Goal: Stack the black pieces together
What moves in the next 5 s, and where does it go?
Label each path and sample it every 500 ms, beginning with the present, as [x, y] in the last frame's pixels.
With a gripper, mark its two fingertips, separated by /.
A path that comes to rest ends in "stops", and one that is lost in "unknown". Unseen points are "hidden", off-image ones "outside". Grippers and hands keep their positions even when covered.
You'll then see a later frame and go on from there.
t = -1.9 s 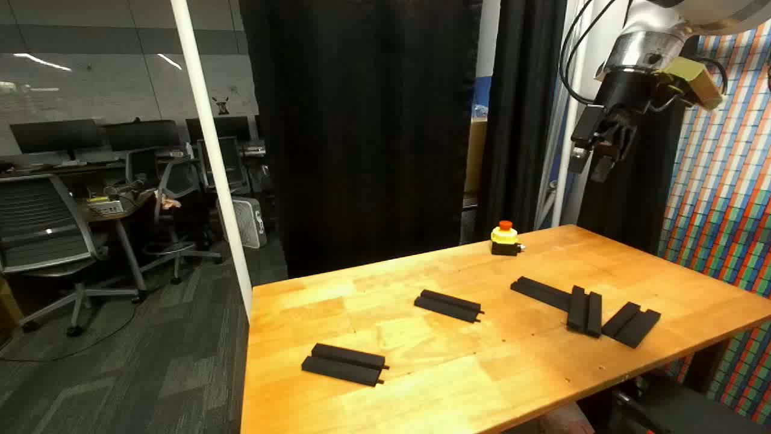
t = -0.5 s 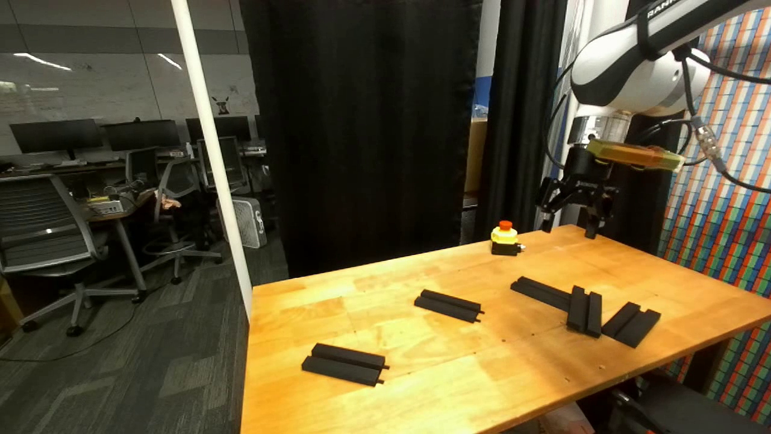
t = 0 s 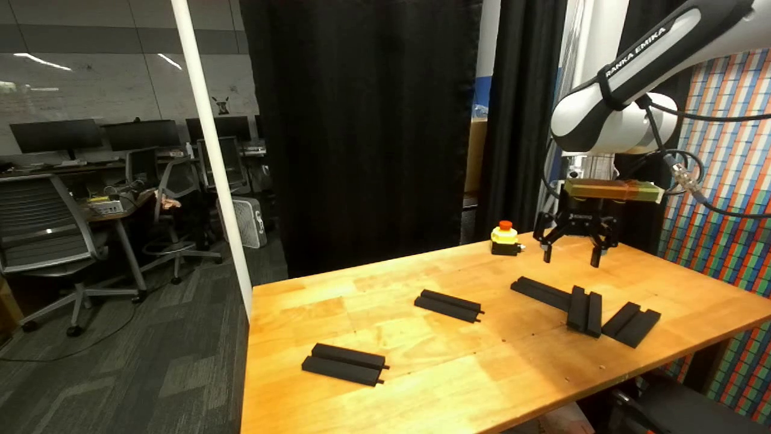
black grooved piece: [584, 311] [584, 311] [584, 311] [584, 311] [584, 311] [584, 311] [584, 311] [584, 311] [580, 308] [581, 306] [579, 295]
gripper: [594, 265]/[550, 262] [600, 283]/[557, 281] [603, 297]/[562, 292] [601, 305]/[560, 295] [610, 309]/[568, 298] [607, 308]/[566, 294] [604, 312]/[564, 297] [600, 312]/[561, 297] [590, 308]/[562, 297] [592, 305]/[563, 296] [593, 288]/[564, 284]

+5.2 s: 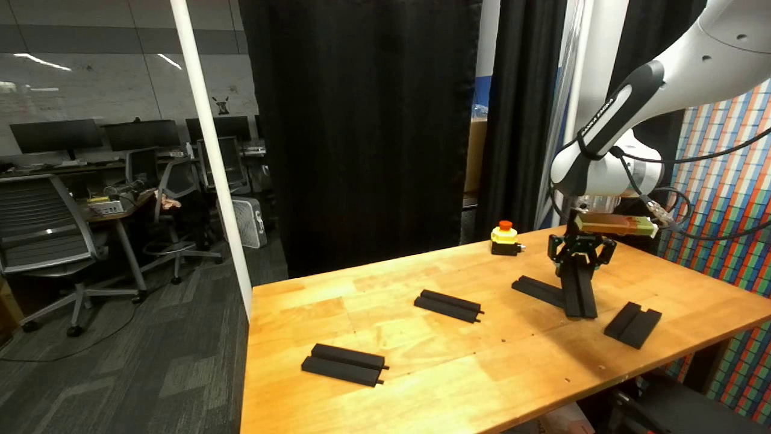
black grooved piece: [578, 291] [562, 270] [555, 268] [555, 273] [555, 275] [555, 279] [552, 284] stops
gripper: [587, 277]/[560, 276] [565, 255]/[544, 259] [552, 254]/[539, 262] [547, 260]/[540, 269] [545, 262]/[539, 270] [548, 266]/[541, 273] [544, 276]/[537, 283] [539, 279]/[532, 286] stops

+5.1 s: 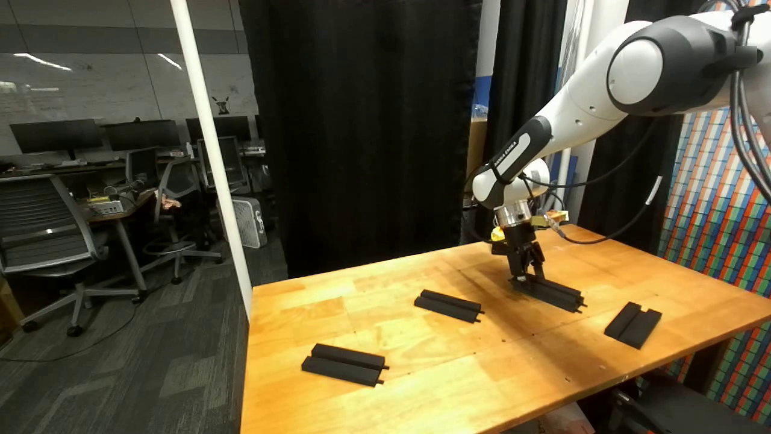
gripper: [542, 280]/[529, 289] [548, 274]/[532, 283] [569, 262]/[543, 270] [593, 284]/[552, 286] [617, 310]/[566, 305] [629, 317]/[578, 303] [640, 318]/[590, 303] [653, 324]/[603, 309] [654, 332]/[605, 316] [653, 338]/[605, 321] [642, 334]/[605, 321]

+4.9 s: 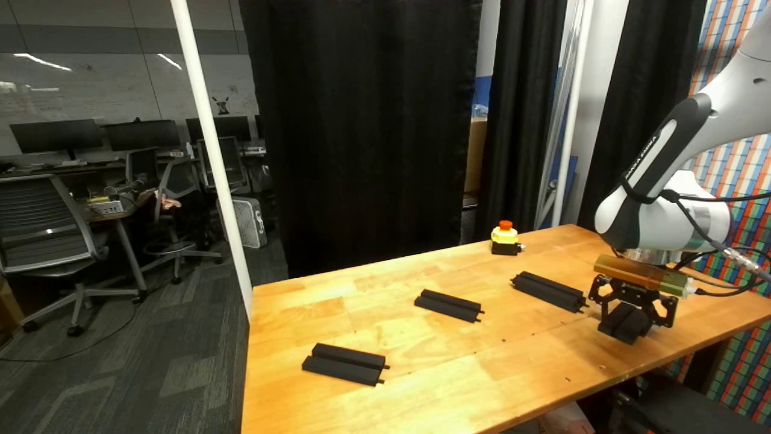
black grooved piece: [626, 322] [622, 302] [618, 283] [605, 267] [572, 259] [562, 266] [552, 272] [548, 274] stops
gripper: [643, 336]/[605, 322] [642, 330]/[607, 318] [650, 305]/[615, 301] [615, 264]/[586, 267] [586, 260]/[568, 268] [575, 265]/[565, 275] [563, 272]/[555, 282] [560, 274]/[552, 284] [557, 275]/[549, 284] stops

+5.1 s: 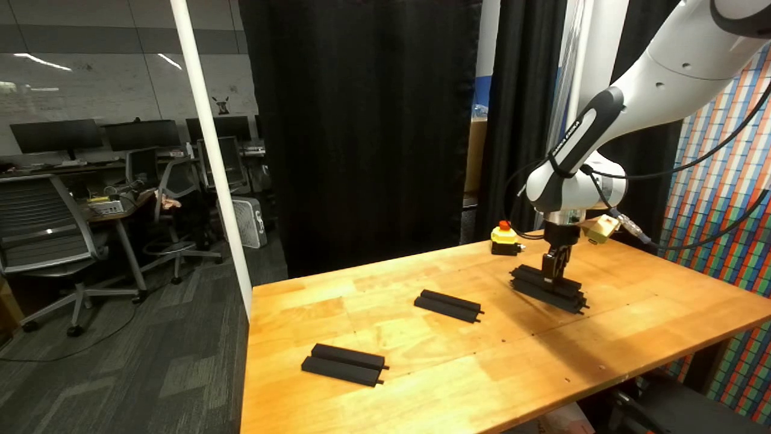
gripper: [558, 280]/[550, 289] [558, 281]/[549, 290] [558, 281]/[548, 290] [562, 285]/[551, 294] [562, 285]/[551, 294] [562, 285]/[551, 294] [561, 283]/[551, 293] [564, 280]/[550, 292] [556, 265]/[542, 279] [516, 255]/[504, 271] [485, 268]/[474, 286]

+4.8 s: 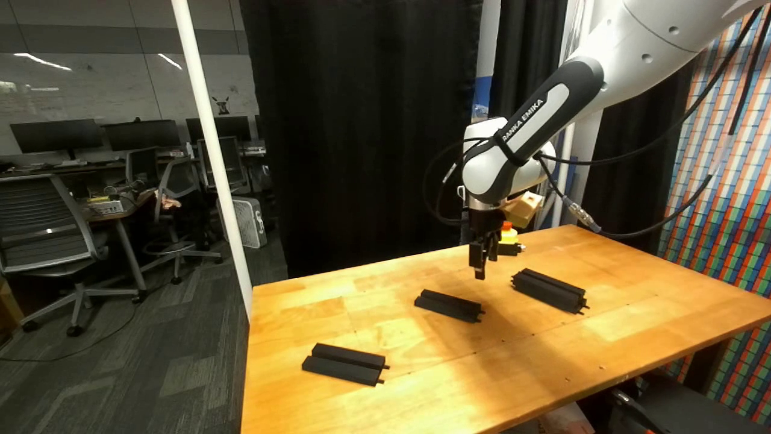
black grooved piece: [448, 305] [448, 305] [448, 305] [449, 302] [451, 298] [462, 281] [488, 269] [514, 269] [533, 270] [540, 273] [543, 277]
gripper: [493, 260]/[481, 278] [473, 276]/[462, 295] [461, 287]/[450, 306] [462, 296]/[449, 313] [460, 294]/[450, 307] [471, 280]/[460, 291] [500, 264]/[487, 274] [527, 269]/[514, 279] [545, 268]/[532, 278] [552, 270]/[540, 281] [553, 275]/[541, 285]

